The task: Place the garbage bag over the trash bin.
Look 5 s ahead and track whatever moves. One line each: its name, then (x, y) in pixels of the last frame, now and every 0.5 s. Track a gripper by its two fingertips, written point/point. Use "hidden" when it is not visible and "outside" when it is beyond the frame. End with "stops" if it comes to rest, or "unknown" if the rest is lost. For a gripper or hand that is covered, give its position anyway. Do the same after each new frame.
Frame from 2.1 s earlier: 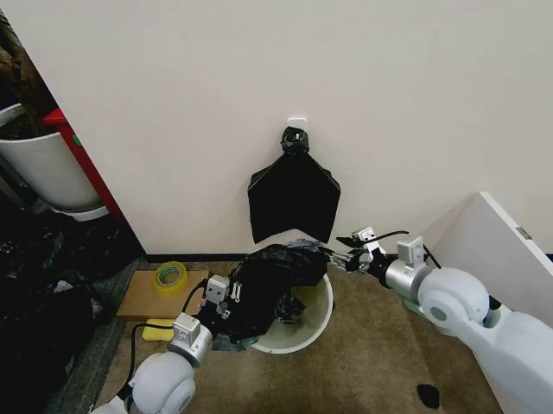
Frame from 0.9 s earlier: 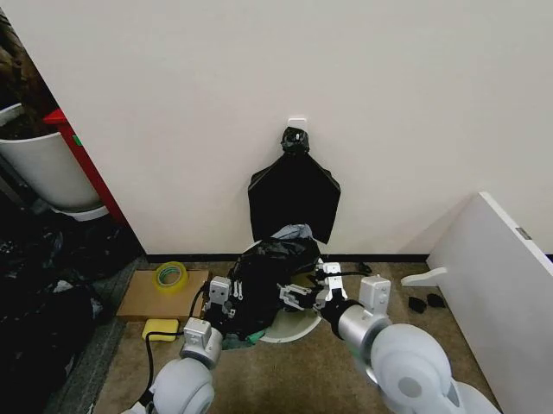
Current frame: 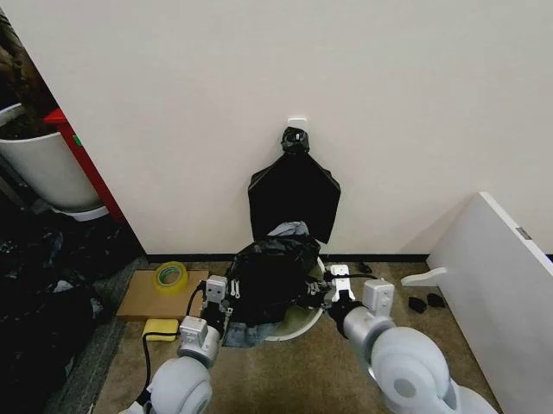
black garbage bag: (270, 283) (278, 274) (283, 276) (284, 278) (280, 279) (283, 283) (287, 289) (289, 287) (286, 278) (283, 270) (284, 271)
pale green trash bin: (277, 292) (276, 288) (281, 292) (280, 290) (274, 288) (279, 292) (282, 297) (283, 295) (281, 284) (281, 272) (281, 272)
robot's right gripper: (303, 276)/(303, 276) (334, 279)/(334, 279) (342, 284)/(342, 284) (347, 293)/(347, 293) (359, 291)/(346, 290) (343, 298)/(311, 312) (301, 303)/(276, 333) (297, 313)/(289, 323) (291, 309)/(291, 309) (280, 340)/(280, 340) (300, 336)/(300, 336)

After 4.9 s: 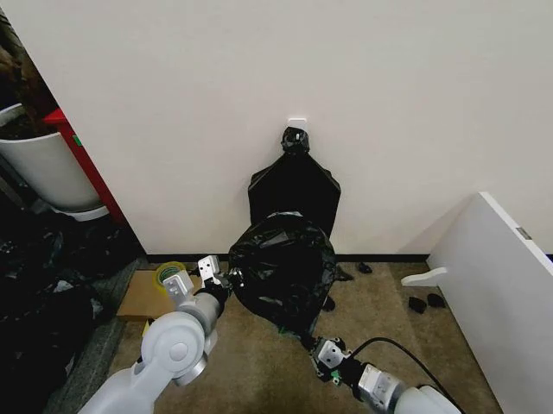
black garbage bag: (284, 271) (284, 273) (282, 275) (277, 277) (284, 289) (285, 294) (286, 299) (287, 302) (294, 305) (299, 308) (292, 297)
pale green trash bin: (282, 272) (281, 273) (279, 274) (276, 277) (284, 290) (285, 294) (285, 298) (287, 301) (294, 303) (298, 305) (291, 296)
robot's left gripper: (241, 265)/(242, 265) (242, 274)/(242, 274) (237, 270)/(238, 270) (233, 266)/(233, 265) (247, 263)/(248, 263) (250, 267)/(250, 267) (247, 264)/(248, 264) (250, 264)/(251, 264) (258, 265)/(259, 266) (262, 263)/(263, 264) (251, 260)/(252, 260)
robot's right gripper: (296, 337)/(296, 337) (306, 335)/(306, 336) (308, 339)/(297, 360) (318, 308)/(294, 345) (339, 249)/(312, 270) (331, 249)/(309, 265) (326, 251)/(314, 258) (322, 256)/(322, 256) (332, 246)/(332, 246) (342, 256)/(342, 256) (352, 247)/(345, 248)

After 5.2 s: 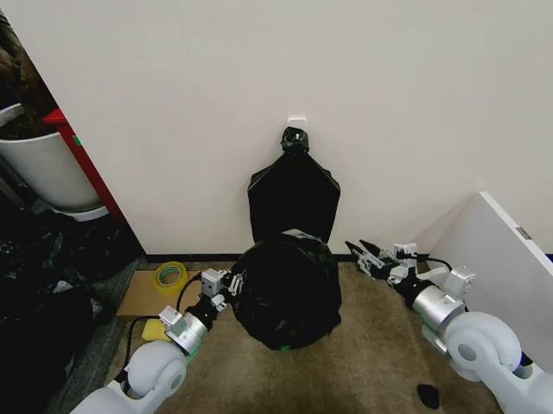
black garbage bag: (287, 290) (282, 276) (297, 291) (308, 299) (308, 301) (307, 303) (309, 304) (313, 307) (316, 312) stops
pale green trash bin: (286, 290) (281, 278) (296, 292) (306, 300) (307, 302) (305, 302) (307, 303) (310, 307) (313, 311) stops
robot's left gripper: (247, 258)/(247, 258) (240, 257)/(241, 257) (258, 272)/(258, 272) (265, 278)/(265, 278) (264, 279)/(265, 279) (262, 277)/(263, 277) (265, 278)/(266, 278) (267, 279)/(267, 279) (269, 279)/(269, 279) stops
robot's right gripper: (361, 241)/(349, 242) (340, 260)/(326, 262) (303, 286)/(303, 286) (291, 289)/(291, 289) (284, 285)/(284, 286) (298, 288)/(298, 288) (307, 289)/(307, 289) (295, 283)/(295, 283) (301, 291)/(301, 291) stops

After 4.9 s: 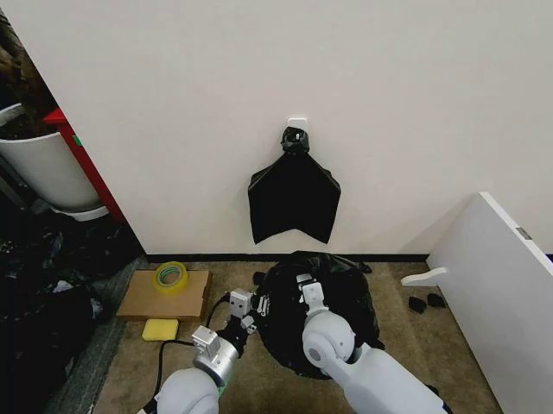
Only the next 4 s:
black garbage bag: (319, 315) (318, 313) (296, 293) (291, 292) (281, 292) (286, 292) stops
pale green trash bin: (316, 314) (314, 312) (295, 296) (291, 299) (281, 301) stops
robot's left gripper: (272, 281)/(272, 281) (274, 279)/(274, 279) (256, 282)/(256, 282) (252, 289)/(252, 289) (239, 297)/(243, 295) (229, 279)/(249, 274) (227, 280)/(258, 275) (192, 279)/(229, 281) (166, 291)/(211, 293)
robot's right gripper: (300, 287)/(300, 287) (294, 293)/(294, 294) (311, 268)/(298, 270) (383, 266)/(347, 263) (376, 278)/(338, 271) (378, 281)/(341, 274) (381, 277)/(343, 270) (407, 291)/(364, 286) (408, 291)/(363, 290)

